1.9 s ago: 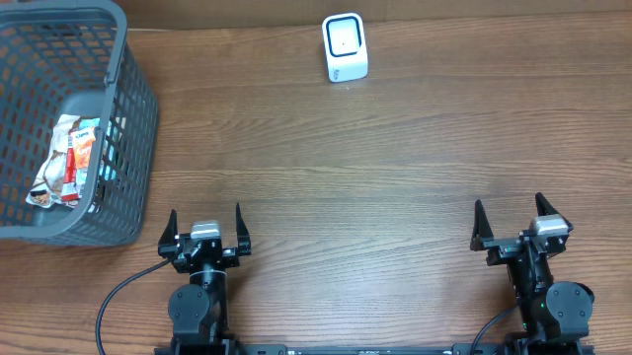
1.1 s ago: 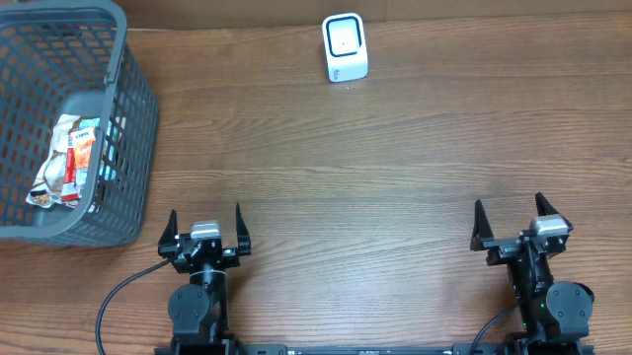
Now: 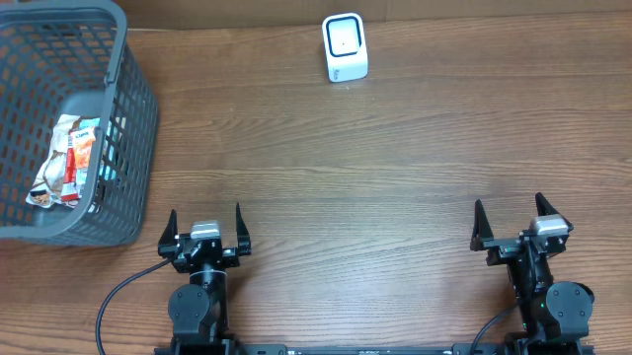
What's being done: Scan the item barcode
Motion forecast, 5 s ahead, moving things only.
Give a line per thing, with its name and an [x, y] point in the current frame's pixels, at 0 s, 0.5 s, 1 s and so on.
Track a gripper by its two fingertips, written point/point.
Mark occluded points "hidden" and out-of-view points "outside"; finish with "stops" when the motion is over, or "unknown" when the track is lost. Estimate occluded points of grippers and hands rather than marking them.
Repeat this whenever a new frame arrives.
robot's left gripper: [179, 211]/[233, 207] [179, 211]/[233, 207] [194, 205]/[247, 206] [194, 210]/[245, 208] [172, 200]/[232, 194] [154, 113]/[220, 109] [19, 104]/[92, 81] outside/[49, 119] [32, 166]/[78, 145] [74, 162]/[114, 147] [81, 168]/[121, 154]

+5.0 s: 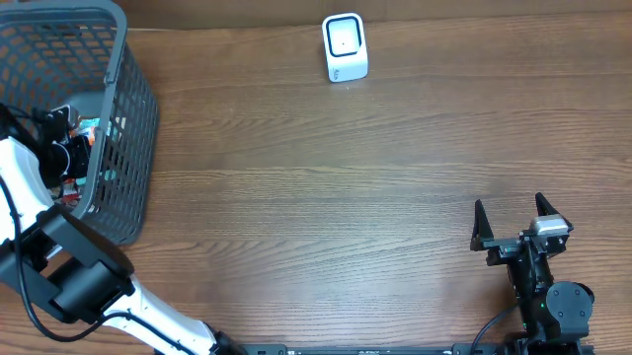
teal wipes packet: [95, 152] [91, 147] [87, 143] [68, 122] [27, 73] [69, 30] [208, 85] [347, 141] hidden hidden hidden
orange tissue pack: [85, 147] [82, 142] [78, 138] [57, 117] [12, 69] [53, 30] hidden hidden hidden hidden hidden
robot's left gripper: [81, 168]/[121, 154] [96, 168]/[125, 158] [97, 166]/[118, 159] [63, 140]/[86, 132] [20, 90]/[48, 81] [62, 55]/[100, 50] [215, 80]/[248, 86] [356, 134]/[383, 143] [393, 198]/[418, 206] [389, 219]/[413, 223] [380, 220]/[421, 226]

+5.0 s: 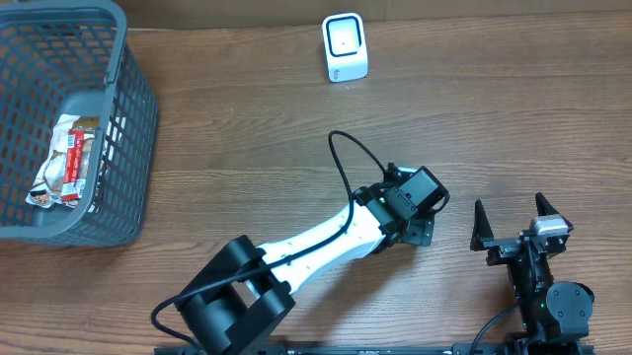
orange tissue pack: hidden [402, 209] [402, 209] [402, 209] [402, 209] [402, 209] [402, 209] [402, 209] [401, 209] [393, 210] [370, 221]
robot's left gripper: [380, 220]/[421, 226] [385, 197]/[436, 207] [361, 193]/[402, 206] [378, 198]/[398, 203] [388, 214]/[393, 215] [392, 211]/[392, 211] [369, 202]/[386, 207] [378, 200]/[401, 207] [393, 211]/[393, 211] [385, 206]/[385, 206] [348, 211]/[348, 211]

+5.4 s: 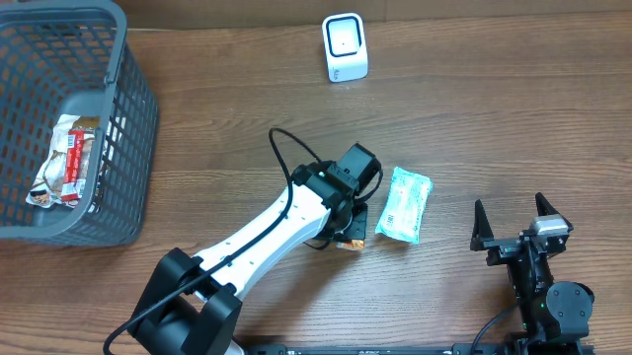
teal wipes packet: [405, 205] [405, 205] [405, 205] [407, 206] [408, 206] [409, 207] [409, 208] [405, 205] [385, 201] [347, 206] [305, 221]
orange tissue pack: [352, 230] [348, 238] [346, 244] [346, 244] [346, 244] [346, 244] [346, 244] [346, 244] [346, 244] [344, 244] [340, 248]
robot's left gripper: [345, 233]/[345, 233] [345, 235]/[348, 235] [339, 235]/[362, 233] [329, 234]/[374, 231] [347, 194]/[389, 197] [360, 202]/[397, 204] [388, 213]/[407, 215] [398, 213]/[398, 213] [382, 200]/[382, 200] [347, 193]/[347, 193] [343, 201]/[345, 202]

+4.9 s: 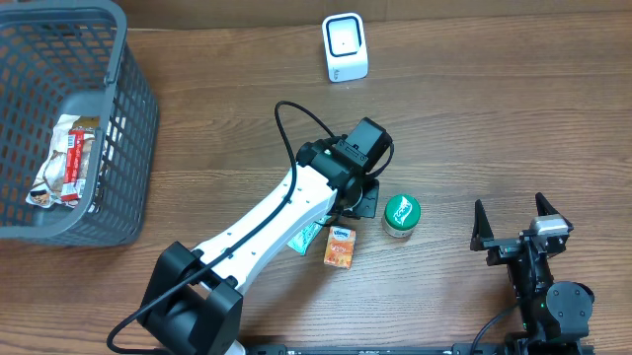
teal wipes packet: [305, 221] [305, 221] [315, 225] [333, 229] [348, 232] stops
orange tissue pack: [340, 248] [340, 248] [346, 248] [362, 252] [378, 255] stops
robot's left gripper: [354, 207]/[354, 207] [294, 184]/[294, 184] [289, 219]/[289, 219] [311, 232]/[311, 232] [325, 228]/[325, 228] [197, 57]/[251, 55] outside/[67, 40] outside/[48, 107] [51, 156]/[100, 148] [65, 171]/[111, 167] [59, 181]/[101, 174]

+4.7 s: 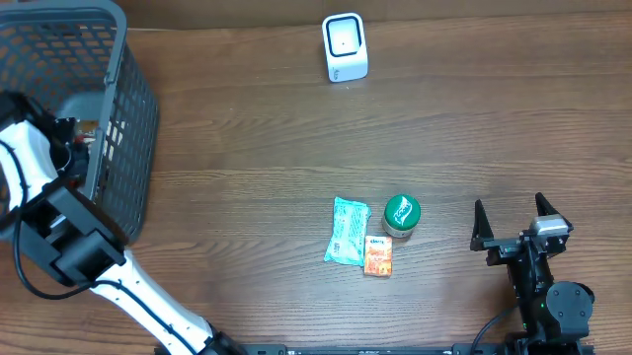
white and brown snack bag: [77, 165] [77, 165] [77, 165] [64, 113] [75, 72] [166, 106] [244, 172] [273, 212] [270, 224] stops
red stick packet: [72, 166] [72, 166] [72, 166] [64, 123] [77, 92] [164, 126] [244, 185] [274, 219] [274, 227] stops
robot's left gripper: [56, 179]/[102, 172] [65, 179]/[104, 173] [84, 176]/[95, 173] [72, 133]/[82, 130] [60, 73]/[63, 72] [167, 119]/[170, 118] [277, 193]/[279, 193] [271, 230]/[275, 229] [261, 235]/[288, 226] [264, 215]/[292, 211] [262, 240]/[284, 236]

